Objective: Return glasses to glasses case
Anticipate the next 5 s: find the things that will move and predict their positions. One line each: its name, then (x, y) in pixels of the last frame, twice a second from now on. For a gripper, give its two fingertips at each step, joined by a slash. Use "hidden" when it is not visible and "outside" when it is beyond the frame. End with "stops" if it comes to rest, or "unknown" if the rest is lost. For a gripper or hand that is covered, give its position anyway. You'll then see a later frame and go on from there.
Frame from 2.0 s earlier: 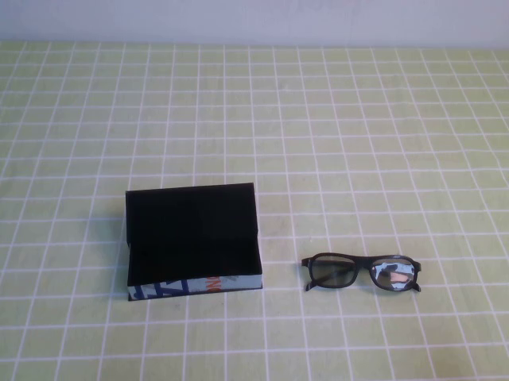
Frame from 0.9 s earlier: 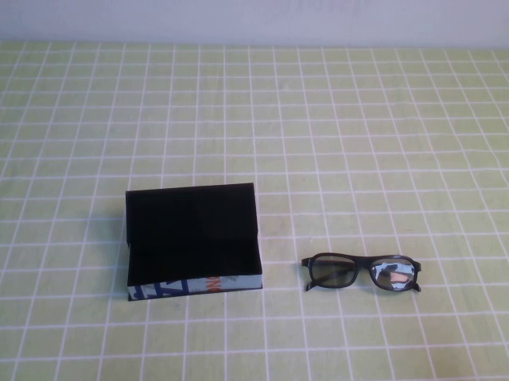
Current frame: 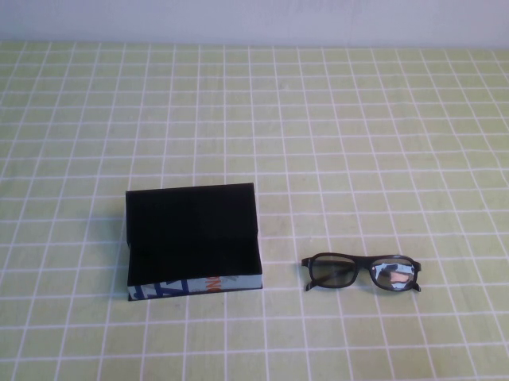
black-framed glasses: (361, 272) (361, 272) (361, 272) (361, 272) (361, 272) (361, 271) (363, 264) (364, 265) (366, 266) (321, 262) (244, 253)
robot's right gripper: outside (484, 345)/(484, 345) (388, 287)/(388, 287) (370, 279)/(372, 254) (361, 267)/(361, 237) (362, 276)/(361, 248) (361, 275)/(360, 255) (360, 269)/(360, 256) (362, 269)/(361, 265) (342, 252)/(342, 248) (213, 241)/(212, 236)

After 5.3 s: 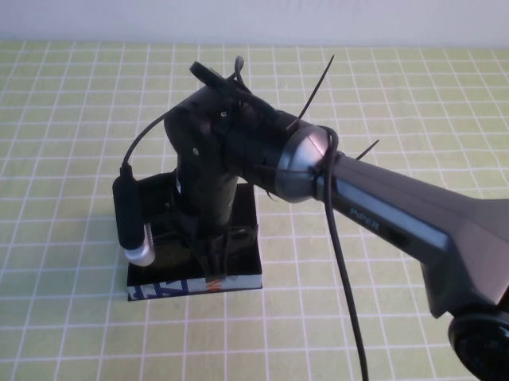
black-framed glasses: (198, 248) (197, 255) (196, 261) (196, 264) (196, 264) (196, 264) (196, 264) (196, 264) (196, 264) (196, 262) (196, 258)
robot's left gripper: outside outside outside outside outside outside outside (29, 289)/(29, 289) (163, 297)/(163, 297) (182, 300)/(182, 300) (184, 295)/(184, 295)
robot's right gripper: (198, 250)/(198, 245) (196, 266)/(195, 262) (197, 271)/(196, 266) (204, 265)/(200, 239) (241, 180)/(242, 177) (287, 122)/(287, 122) (277, 120)/(277, 120) (274, 141)/(274, 141) (274, 141)/(274, 141) (264, 132)/(264, 132) (259, 156)/(259, 156)

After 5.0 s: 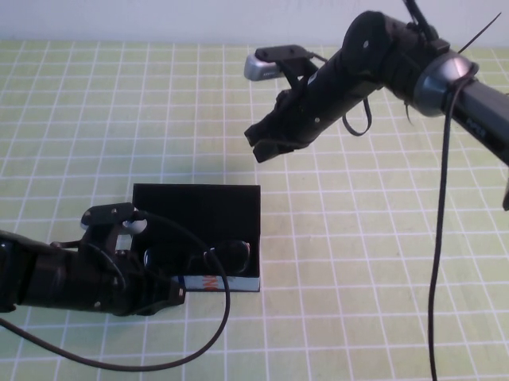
black patterned glasses case: (196, 237) (195, 237) (190, 240) (190, 252) (190, 260) stops
robot's left gripper: (184, 295)/(184, 295) (184, 294)/(184, 294) (185, 292)/(185, 292) (185, 288)/(185, 288) (160, 280)/(160, 280) (41, 248)/(41, 248) outside stops
robot's right gripper: (259, 156)/(259, 156) (255, 195)/(255, 195) (239, 196)/(239, 196) (244, 240)/(244, 240) (247, 260)/(247, 260) (244, 225)/(244, 225) (318, 205)/(318, 205) (430, 266)/(430, 266) (437, 328)/(437, 328) outside outside

